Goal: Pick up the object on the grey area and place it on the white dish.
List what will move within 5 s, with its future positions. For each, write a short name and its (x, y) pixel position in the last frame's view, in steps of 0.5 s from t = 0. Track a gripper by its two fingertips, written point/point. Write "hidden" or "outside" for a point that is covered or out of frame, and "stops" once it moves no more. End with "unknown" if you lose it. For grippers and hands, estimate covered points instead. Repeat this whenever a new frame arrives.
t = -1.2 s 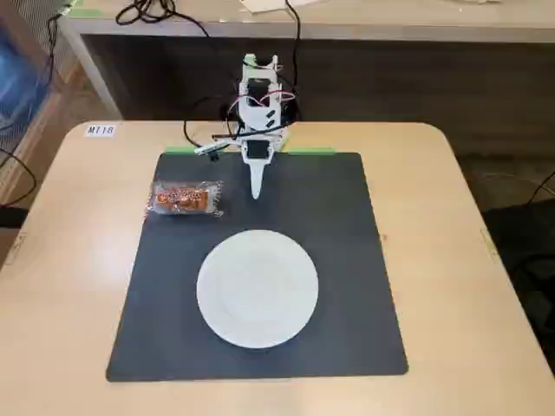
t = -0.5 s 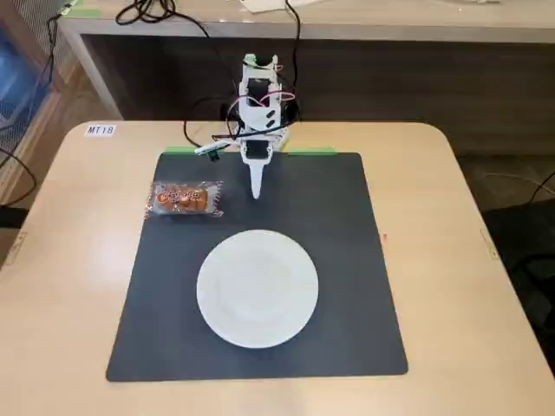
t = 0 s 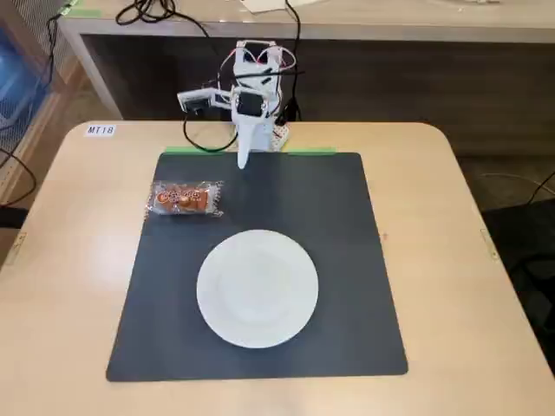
wrapped brown snack cake: (184, 198) (184, 198) (184, 198) (184, 198) (184, 198) (184, 198) (183, 200) (182, 200) (183, 196) (204, 218) (245, 256)
white robot gripper: (241, 168)/(242, 164) (222, 163)/(223, 158) (209, 172)/(213, 160) (201, 190)/(208, 168) (192, 209)/(203, 175) (186, 221)/(199, 182) (181, 226)/(194, 189) (181, 223)/(189, 194) (183, 215)/(187, 199) (205, 235)/(208, 218) (245, 274)/(246, 256)

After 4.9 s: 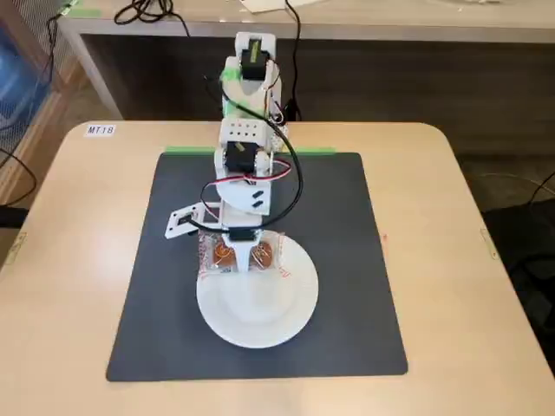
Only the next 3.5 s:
wrapped brown snack cake: (242, 254) (255, 265) (257, 274) stops
white robot gripper: (243, 272)/(244, 254) (256, 283)/(256, 263) (270, 293)/(268, 254) (264, 259)/(263, 231) (259, 224)/(258, 209) (254, 197)/(254, 191) stops

